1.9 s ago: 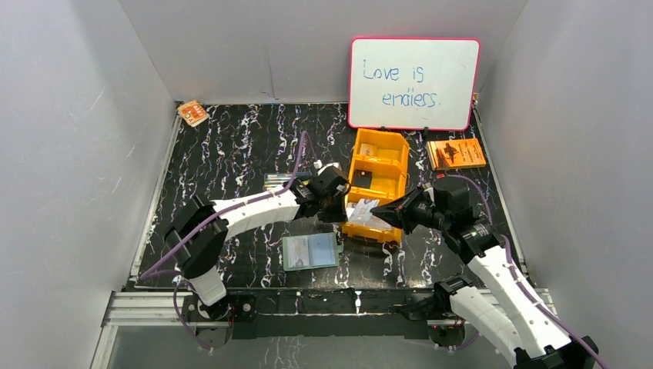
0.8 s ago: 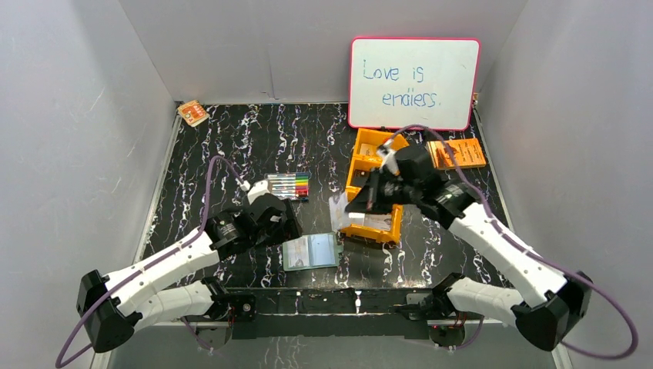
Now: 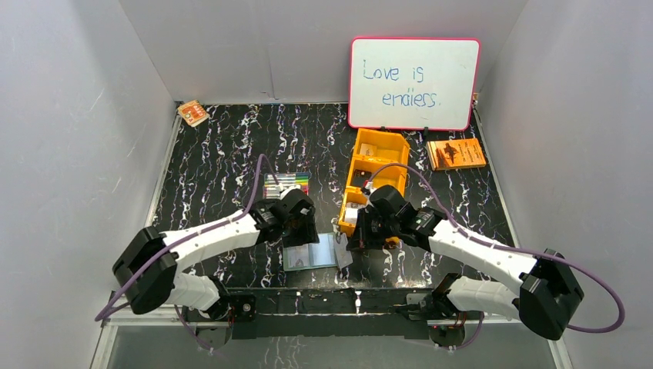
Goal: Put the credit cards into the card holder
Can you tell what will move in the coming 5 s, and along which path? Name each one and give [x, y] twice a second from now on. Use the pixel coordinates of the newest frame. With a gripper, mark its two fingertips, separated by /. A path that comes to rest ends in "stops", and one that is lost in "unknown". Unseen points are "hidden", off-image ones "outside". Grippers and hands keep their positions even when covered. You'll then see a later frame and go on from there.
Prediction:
silver credit card: [342, 251] [341, 251] [339, 251] [340, 255] [340, 259] [339, 259] [340, 259] [340, 258] [337, 259] [333, 261] [326, 263]
robot's left gripper: [303, 243]/[317, 240] [305, 247]/[314, 246] [307, 248]/[310, 247] [307, 248]/[308, 248] [307, 248]/[308, 248] [307, 248]/[308, 248] [307, 248]/[308, 248] [307, 248]/[309, 248] [307, 248]/[309, 248] [302, 249]/[307, 249] [295, 243]/[317, 241]
robot's right gripper: [348, 247]/[348, 247] [345, 248]/[345, 248] [343, 248]/[343, 248] [345, 252]/[345, 252] [345, 255]/[345, 255] [344, 255]/[344, 255] [344, 255]/[344, 255] [345, 255]/[345, 255] [341, 255]/[341, 255] [336, 258]/[336, 258] [327, 258]/[327, 258]

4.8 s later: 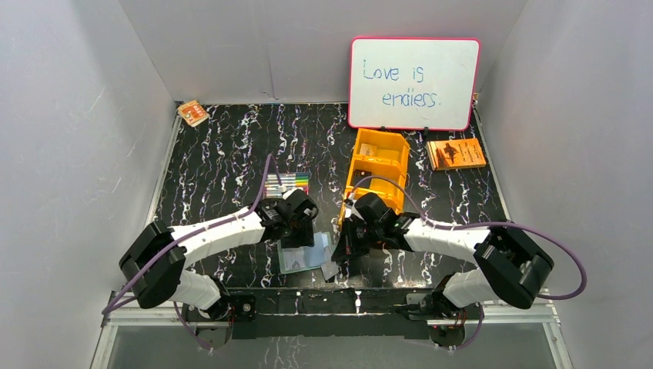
robot's left gripper: [299, 245]/[312, 244] [294, 243]/[317, 240] [292, 240]/[315, 237] [291, 238]/[312, 232] [299, 238]/[319, 232] [298, 239]/[318, 234] [299, 237]/[320, 232] [301, 239]/[315, 236] stops

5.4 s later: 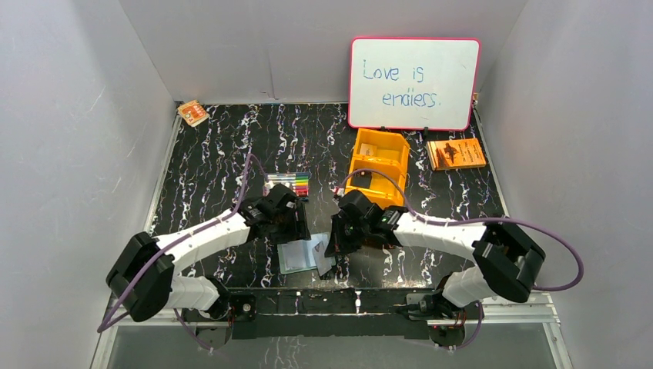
silver credit card: [323, 258] [315, 253] [308, 251] [309, 250] [310, 253] [306, 251] [304, 248] stops
robot's left gripper: [290, 240]/[309, 237] [277, 236]/[298, 231] [267, 255]/[282, 249] [268, 258]/[279, 254] [270, 259]/[280, 256] [273, 258]/[281, 256] [274, 258]/[280, 256] [274, 258]/[280, 256] [268, 259]/[278, 255] [264, 258]/[275, 253] [257, 258]/[267, 254]
robot's right gripper: [326, 254]/[326, 254] [315, 246]/[315, 246] [313, 241]/[313, 241] [317, 247]/[317, 247] [315, 249]/[315, 249] [311, 246]/[311, 246] [309, 243]/[309, 243] [309, 241]/[309, 241] [310, 246]/[310, 246] [308, 249]/[308, 249] [312, 244]/[312, 244]

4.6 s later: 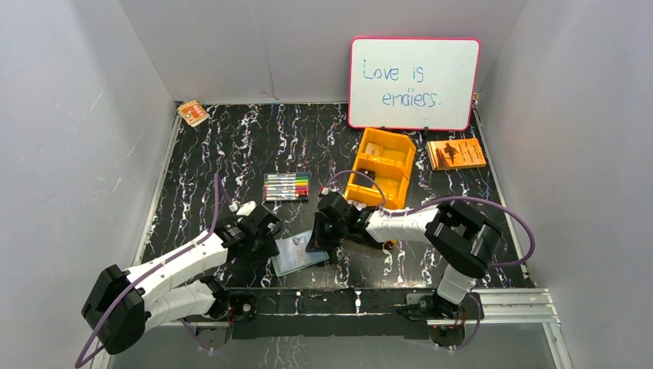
robot's left gripper: [264, 258]/[275, 253] [257, 258]/[267, 254] [261, 257]/[271, 253] [263, 257]/[273, 252] [261, 256]/[271, 252] [260, 257]/[270, 252] [259, 263]/[269, 257] [260, 262]/[269, 257] [255, 258]/[264, 253] [252, 263]/[260, 257] [254, 265]/[262, 259]

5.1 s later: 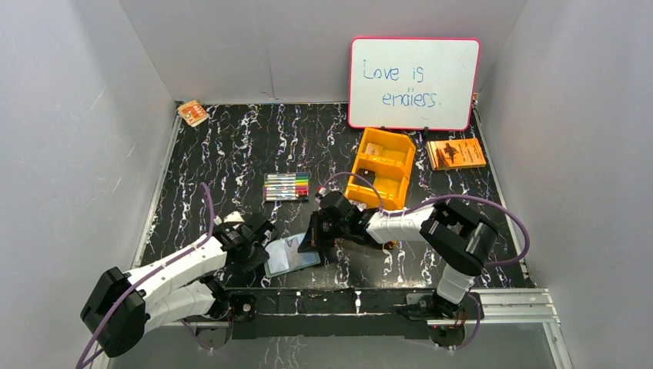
robot's left gripper: [254, 265]/[262, 260] [255, 265]/[262, 260] [255, 265]/[263, 260] [256, 265]/[263, 260] [256, 265]/[263, 260] [257, 265]/[264, 260] [260, 263]/[267, 258] [260, 263]/[267, 258] [250, 254]/[272, 238] [255, 239]/[282, 225] [260, 235]/[287, 222]
robot's right gripper: [299, 249]/[299, 249] [298, 250]/[298, 250] [297, 248]/[297, 248] [295, 247]/[295, 247] [293, 251]/[293, 251] [287, 251]/[287, 251] [286, 252]/[286, 252] [282, 250]/[292, 251] [298, 214]/[316, 212] [362, 209]/[378, 214] [358, 208]/[373, 214]

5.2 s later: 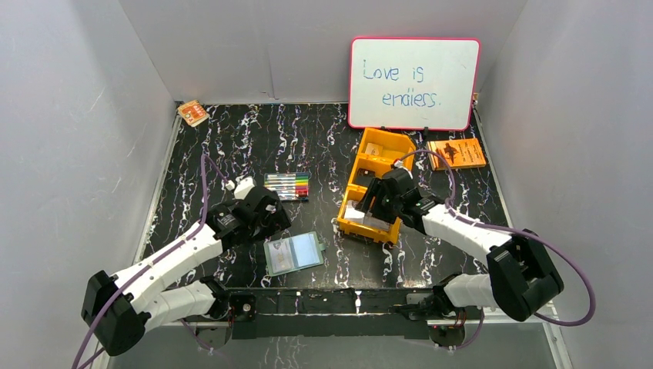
silver credit card: [360, 213] [360, 213] [358, 211] [358, 211] [358, 211] [358, 210] [357, 209] [359, 209] [362, 208] [364, 205] [364, 194]
robot's right gripper: [357, 207]/[373, 214] [357, 213]/[370, 218] [358, 212]/[362, 214] [364, 212]/[365, 213] [364, 210]/[364, 210] [362, 214]/[365, 216] [356, 212]/[367, 219] [362, 213]/[367, 216] [366, 210]/[366, 210] [366, 210]/[366, 210] [369, 196]/[369, 196]

